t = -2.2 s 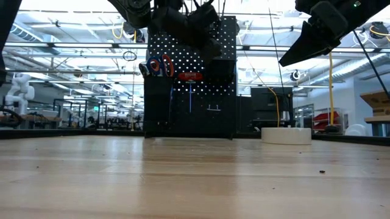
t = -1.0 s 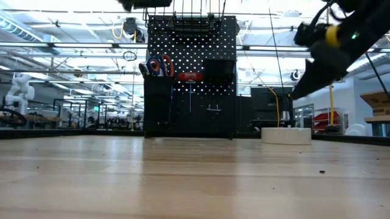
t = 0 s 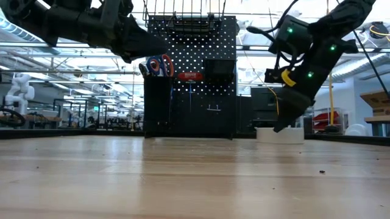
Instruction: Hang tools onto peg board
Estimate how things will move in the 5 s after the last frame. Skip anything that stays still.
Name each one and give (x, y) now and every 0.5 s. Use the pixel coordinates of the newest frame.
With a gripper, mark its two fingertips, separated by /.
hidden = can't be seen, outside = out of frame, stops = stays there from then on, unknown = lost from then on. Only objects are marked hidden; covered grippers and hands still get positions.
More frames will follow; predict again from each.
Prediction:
roll of masking tape: (280, 136) (281, 136) (281, 136) (280, 136) (275, 124) (258, 71) (242, 19) (232, 0) (231, 0) (233, 0) (236, 0)
robot's left gripper: (166, 51)/(167, 46) (166, 51)/(167, 46) (167, 51)/(167, 46) (166, 51)/(167, 46) (167, 51)/(166, 46) (168, 45)/(168, 38) (172, 6)/outside outside outside outside outside
robot's right gripper: (282, 138)/(284, 133) (277, 123)/(278, 123) (274, 132)/(275, 128) (275, 145)/(276, 140) (272, 141)/(272, 140) (257, 81)/(256, 82) outside outside outside outside outside

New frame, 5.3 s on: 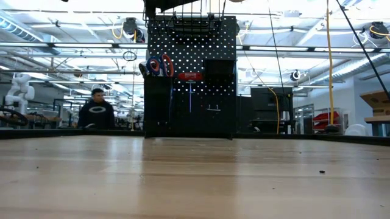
roll of masking tape: (237, 0) hidden (231, 0) (228, 1) (216, 17) (198, 59) (203, 94) (211, 89) (208, 91) (210, 91) (212, 91)
robot's left gripper: outside outside (219, 3)/outside outside (185, 17)/(188, 18) (184, 45)/(186, 46) (183, 90)/(185, 92) (194, 82)/(196, 83) (193, 83)/(195, 84) (194, 83)/(197, 84) (197, 81)/(200, 82)
robot's right gripper: outside outside outside outside outside/(248, 7) (248, 40)/(250, 45) (255, 81)/(260, 84) (244, 78)/(250, 86) (221, 83)/(232, 86) (224, 88)/(235, 90) (225, 87)/(233, 89)

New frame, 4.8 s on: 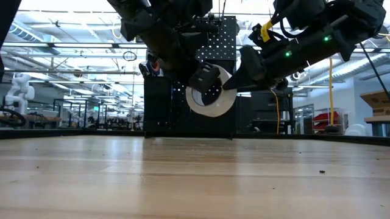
roll of masking tape: (211, 91) (214, 91) (240, 102) (245, 95) (240, 102) (227, 108) (214, 110) (214, 111) (216, 114) (213, 119) (213, 119)
robot's left gripper: (195, 82)/(197, 84) (195, 82)/(200, 84) (181, 74)/(188, 79) (183, 62)/(190, 66) (183, 60)/(189, 65) (158, 49)/(164, 51) (166, 52)/(171, 51) (167, 52)/(171, 50) (167, 52)/(172, 50) (169, 51)/(173, 48) (175, 52)/(176, 45)
robot's right gripper: (225, 88)/(235, 90) (227, 90)/(233, 90) (254, 96)/(256, 97) (263, 92)/(263, 95) (255, 97)/(253, 100) (244, 105)/(243, 108) (228, 109)/(228, 111) (229, 110)/(229, 111) (230, 111)/(233, 114) stops

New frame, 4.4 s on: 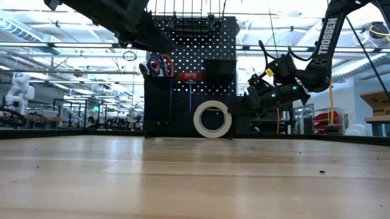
robot's left gripper: (168, 51)/(173, 49) (172, 50)/(175, 46) (190, 95)/(191, 97) (213, 101)/(219, 109) (216, 98)/(222, 105) (212, 98)/(218, 104) (210, 102)/(216, 108) (210, 102)/(216, 108) (211, 101)/(216, 108) (217, 91)/(223, 98) (210, 35)/(217, 38)
robot's right gripper: (229, 111)/(234, 114) (230, 111)/(235, 114) (229, 111)/(234, 113) (229, 110)/(234, 113) (229, 111)/(234, 113) (229, 111)/(234, 113) (228, 111)/(233, 112) (231, 113)/(236, 114) (244, 107)/(248, 108) (248, 108)/(251, 108) (251, 91)/(253, 93)

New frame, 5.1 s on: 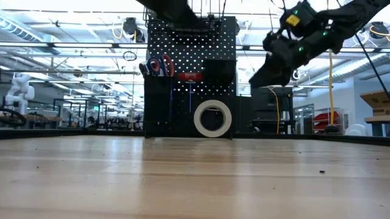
robot's left gripper: (201, 28)/(207, 30) (152, 19)/(155, 16) (129, 48)/(131, 44) (124, 40)/(123, 34) (124, 50)/(122, 43) (123, 56)/(121, 49) (117, 80)/(116, 75) (114, 90)/(115, 85) stops
robot's right gripper: (249, 84)/(251, 88) (242, 39)/(240, 50) (261, 15)/(256, 28) (291, 24)/(284, 36) (300, 36)/(294, 47) (301, 62)/(295, 70) (304, 76)/(298, 82) stops

